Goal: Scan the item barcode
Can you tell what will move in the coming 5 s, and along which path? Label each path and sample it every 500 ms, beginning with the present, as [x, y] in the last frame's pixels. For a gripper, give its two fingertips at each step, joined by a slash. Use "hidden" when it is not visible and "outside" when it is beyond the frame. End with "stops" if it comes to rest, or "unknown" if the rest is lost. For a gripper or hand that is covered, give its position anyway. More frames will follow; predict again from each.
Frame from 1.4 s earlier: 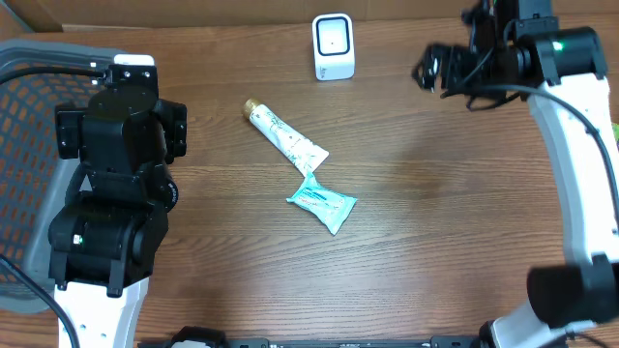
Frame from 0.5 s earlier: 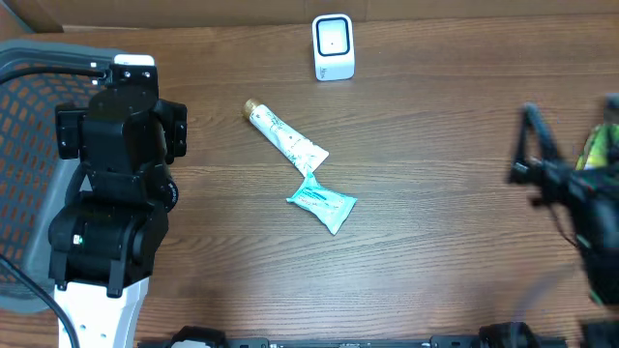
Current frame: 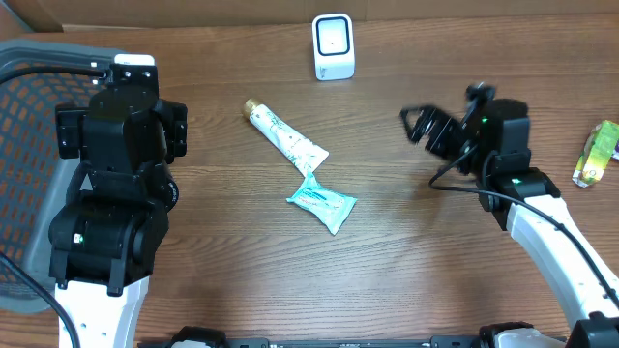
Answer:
teal wipes packet: [323, 203] [322, 203] [322, 203] [321, 203] [320, 203] [320, 203] [340, 198] [414, 181] [416, 185] [390, 200] [387, 201]
robot's right gripper: [398, 125]/[428, 142] [379, 183]/[403, 200] [335, 215]/[364, 226] [323, 199]/[349, 214] [322, 205]/[341, 215] [324, 211]/[324, 212] [358, 212]/[358, 212] [450, 194]/[451, 194] [426, 209]/[427, 209] [347, 256]/[377, 232] [334, 217]/[385, 203]

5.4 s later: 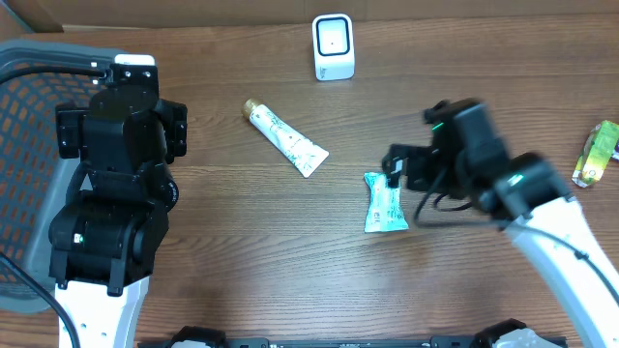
teal wipes packet: [385, 202] [385, 202] [385, 202] [380, 205] [373, 210] [364, 220] stops
robot's right gripper: [387, 170]/[436, 172] [421, 169]/[454, 175] [403, 178]/[427, 184] [378, 185]/[396, 191] [376, 202]/[377, 202] [379, 215]/[379, 215] [377, 183]/[394, 180] [380, 202]/[405, 199] [350, 217]/[378, 207] [343, 217]/[372, 207] [339, 214]/[365, 207]

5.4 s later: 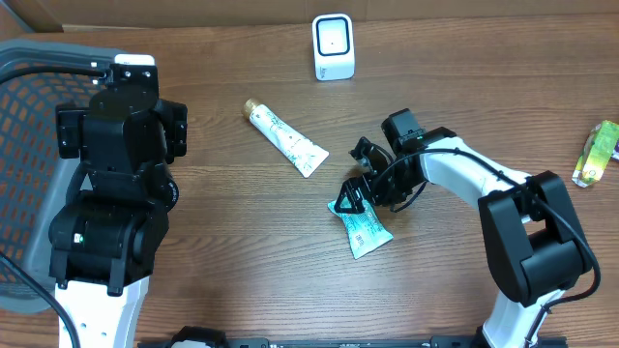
teal wipes packet: [361, 224] [361, 225] [361, 225] [357, 227] [353, 217] [355, 151] [367, 127] [357, 56] [345, 20] [336, 17] [328, 15]
robot's right gripper: [338, 219]/[366, 209] [333, 223]/[367, 208] [337, 224]/[366, 210] [350, 222]/[351, 221] [348, 220]/[350, 219] [354, 130]/[356, 130] [382, 112]/[384, 112] [374, 15]/[377, 15] outside [329, 11]/[331, 10] [319, 12]/[320, 11]

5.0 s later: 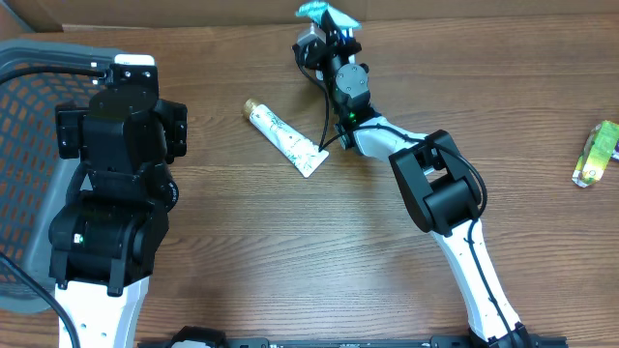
teal wipes packet: [328, 15] [354, 10] [380, 6] [406, 2] [557, 88] [612, 115] [605, 104] stops
robot's right gripper: [319, 12]/[320, 11] [319, 19]/[321, 18] [316, 20]/[317, 18] outside [609, 56]/[612, 56] outside [448, 58]/[484, 64] [311, 168]/[344, 138] [298, 171]/[330, 137] [290, 179]/[318, 145] [278, 177]/[301, 148]

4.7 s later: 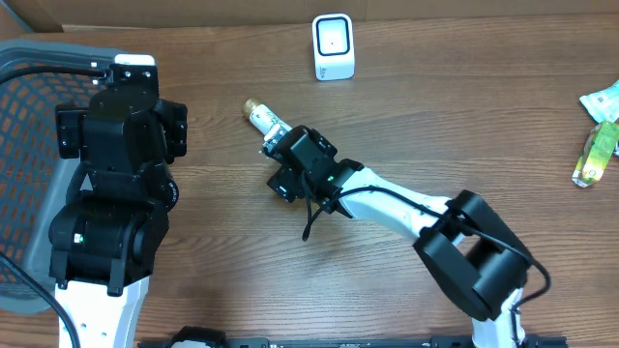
white tube with gold cap: [287, 139] [286, 138] [281, 137] [280, 149] [277, 161] [277, 161] [277, 161] [276, 162] [280, 189] [266, 262] [265, 263]
robot's right gripper: [277, 179]/[304, 144] [280, 174]/[302, 149] [294, 158]/[296, 155] [292, 171]/[292, 171] [292, 206]/[294, 204] [264, 179]/[296, 147] [247, 182]/[269, 142] [251, 176]/[267, 148] [262, 191]/[267, 184] [263, 205]/[273, 201] [283, 219]/[312, 208]

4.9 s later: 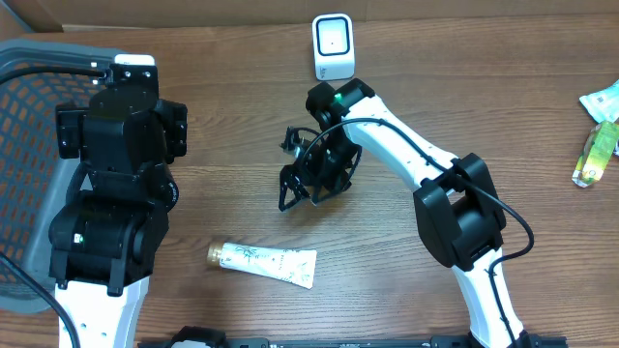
white tube with gold cap: [265, 263] [265, 263] [265, 263] [265, 263] [265, 263] [265, 263] [265, 263] [265, 263] [269, 261] [276, 259] [283, 256]
robot's left gripper: [78, 106]/[154, 106] [78, 106]/[154, 106] [81, 111]/[155, 115] [147, 103]/[215, 117] [261, 200]/[306, 229] [268, 244]/[310, 263] [254, 253]/[299, 263] [267, 265]/[302, 237] [248, 295]/[264, 248] [250, 281]/[258, 253] [269, 257]/[276, 243]
robot's right gripper: [282, 215]/[311, 206] [303, 191]/[344, 171] [419, 192]/[482, 165] [454, 212]/[521, 191] [445, 205]/[512, 186] [414, 189]/[480, 172] [463, 189]/[534, 179] [461, 188]/[532, 179] [460, 189]/[531, 179] [445, 181]/[515, 172] [442, 179]/[512, 170]

